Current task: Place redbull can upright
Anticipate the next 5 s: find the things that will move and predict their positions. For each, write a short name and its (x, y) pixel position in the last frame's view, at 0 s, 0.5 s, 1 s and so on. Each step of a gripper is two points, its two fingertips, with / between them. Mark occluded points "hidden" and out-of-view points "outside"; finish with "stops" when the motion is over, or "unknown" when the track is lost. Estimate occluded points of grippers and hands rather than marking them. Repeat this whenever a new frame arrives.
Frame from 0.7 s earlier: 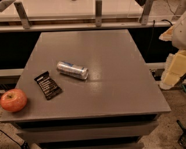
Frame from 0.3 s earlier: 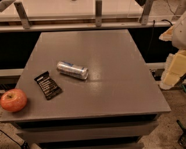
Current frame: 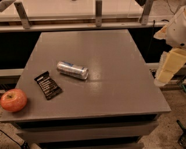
silver and blue Red Bull can: (73, 70) (73, 70) (73, 70) (73, 70) (73, 70) (73, 70) (72, 70) (72, 66) (78, 58) (84, 53) (80, 55)
robot gripper with yellow fingers: (158, 84)/(155, 36) (130, 76)/(126, 36) (104, 72)/(101, 38) (88, 72)/(86, 41) (77, 75)/(77, 46) (68, 77)/(69, 51) (63, 76)/(64, 63) (64, 73)/(64, 61) (70, 64)/(71, 52) (75, 57)/(76, 44) (72, 58)/(72, 44)

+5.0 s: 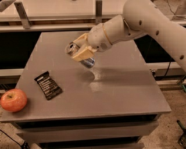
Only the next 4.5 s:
silver and blue Red Bull can: (80, 55) (96, 50) (95, 51) (87, 54) (83, 54) (82, 54) (82, 56) (82, 58) (81, 60) (81, 62)
robot gripper with yellow fingers: (72, 58)/(72, 44) (89, 51)/(92, 38) (89, 50)/(94, 39) (82, 53)/(87, 43) (78, 53)/(84, 44) (77, 53)/(82, 43) (77, 55)/(82, 44) (76, 58)/(81, 47) (76, 60)/(79, 46) (75, 62)/(76, 45)

